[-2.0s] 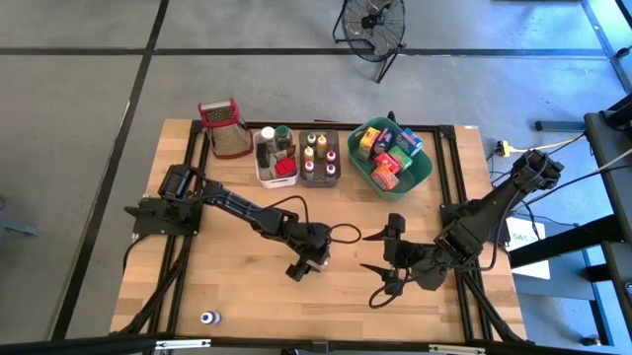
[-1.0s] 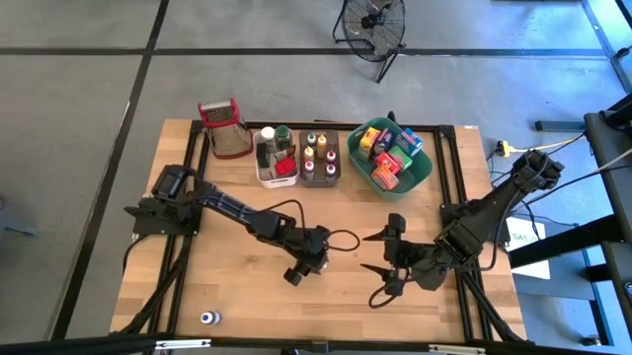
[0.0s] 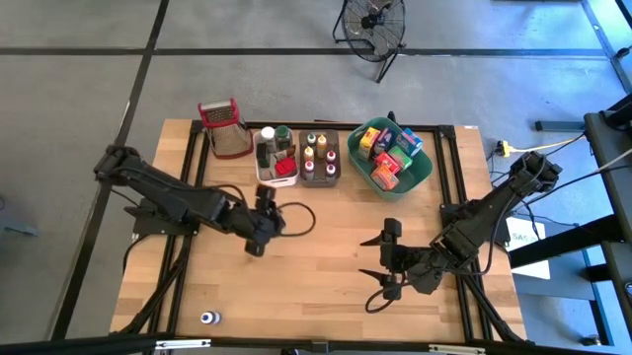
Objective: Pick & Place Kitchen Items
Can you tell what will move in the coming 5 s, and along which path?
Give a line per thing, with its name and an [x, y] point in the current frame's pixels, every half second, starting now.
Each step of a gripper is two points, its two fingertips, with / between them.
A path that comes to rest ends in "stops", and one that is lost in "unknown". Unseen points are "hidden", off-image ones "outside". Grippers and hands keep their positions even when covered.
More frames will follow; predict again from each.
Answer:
robot's left gripper: [283, 214]/[281, 227] [261, 182]/[262, 193] [270, 161]/[273, 172] [269, 154]/[273, 164] [272, 153]/[275, 163] [272, 156]/[275, 165] stops

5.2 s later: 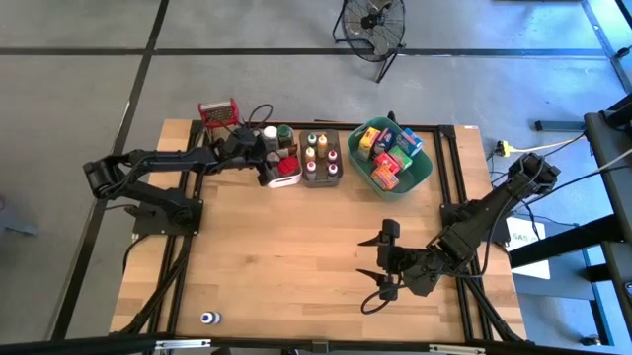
robot's left gripper: [273, 157]/[278, 167] [273, 154]/[279, 166] [274, 142]/[281, 154] [284, 159]/[288, 171] [291, 202]/[287, 218] [286, 217]/[284, 235] [269, 228]/[268, 248] [254, 256]/[253, 275] [226, 261]/[234, 277] [210, 271]/[222, 283] [194, 287]/[203, 302]
robot's right gripper: [357, 269]/[359, 245] [357, 269]/[359, 245] [358, 269]/[359, 244] [358, 268]/[359, 244] [357, 265]/[357, 241] [351, 249]/[352, 226] [343, 232]/[346, 209] [342, 239]/[343, 216] [342, 238]/[343, 215] [341, 233]/[342, 211] [340, 232]/[341, 209]

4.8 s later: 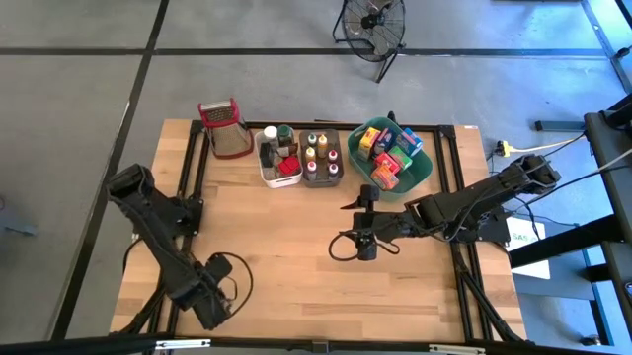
robot's left gripper: [202, 279]/[213, 293] [199, 295]/[206, 312] [204, 301]/[214, 317] [197, 306]/[208, 320] [197, 310]/[209, 323] [199, 308]/[210, 322] [199, 308]/[211, 321] [200, 308]/[213, 321] [203, 311]/[214, 325] [208, 307]/[218, 323] [208, 308]/[218, 323]

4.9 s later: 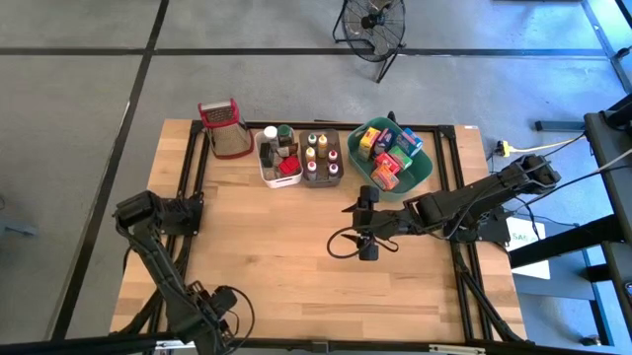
robot's left gripper: [208, 308]/[218, 323] [207, 308]/[215, 324] [210, 308]/[216, 321] [216, 305]/[219, 315] [234, 282]/[234, 292] [266, 245]/[264, 255] [292, 202]/[289, 212] [307, 173]/[306, 182] [315, 166]/[314, 175] [324, 162]/[323, 171] [326, 159]/[325, 167]
robot's right gripper: [341, 234]/[342, 212] [341, 234]/[342, 212] [342, 234]/[342, 212] [342, 234]/[342, 212] [341, 234]/[342, 212] [342, 243]/[342, 220] [352, 262]/[353, 238] [360, 278]/[361, 252] [361, 284]/[361, 259] [365, 290]/[366, 264] [365, 290]/[366, 264]

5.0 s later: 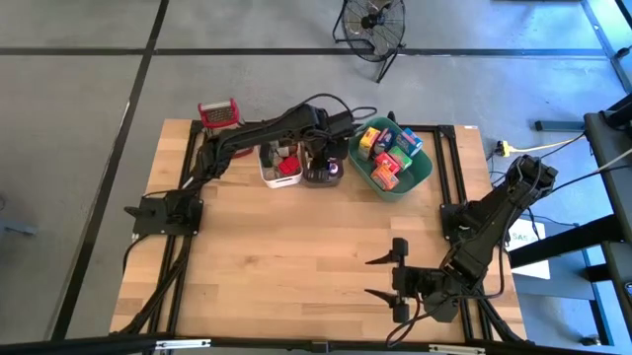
robot's left gripper: [326, 159]/[325, 167] [323, 159]/[322, 167] [323, 159]/[322, 167] [325, 156]/[324, 164] [323, 154]/[322, 161] [321, 156]/[320, 164] [323, 162]/[322, 169] [324, 160]/[323, 170] [324, 158]/[323, 171] [324, 156]/[323, 170] [321, 141]/[318, 157]

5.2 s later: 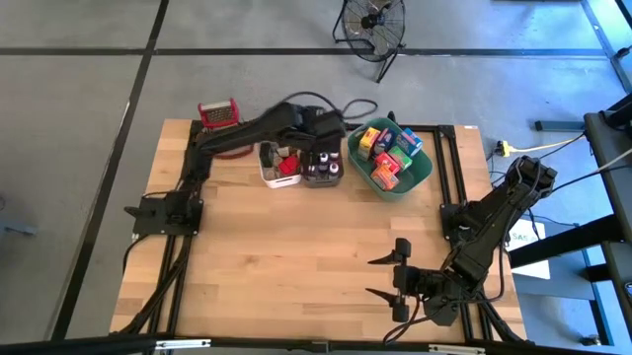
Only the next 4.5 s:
robot's left gripper: [320, 136]/[317, 153] [295, 157]/[295, 165] [257, 176]/[257, 176] [243, 187]/[243, 187] [243, 197]/[243, 197] [256, 215]/[256, 215] [255, 221]/[255, 221] [253, 221]/[253, 222] [242, 218]/[242, 218] [244, 226]/[244, 226]
robot's right gripper: [366, 288]/[368, 263] [368, 291]/[368, 274] [391, 267]/[391, 267] [418, 221]/[417, 220] [416, 226]/[415, 226] [406, 237]/[406, 237] [397, 228]/[397, 227] [399, 224]/[399, 224] [395, 224]/[395, 224] [392, 222]/[392, 222]

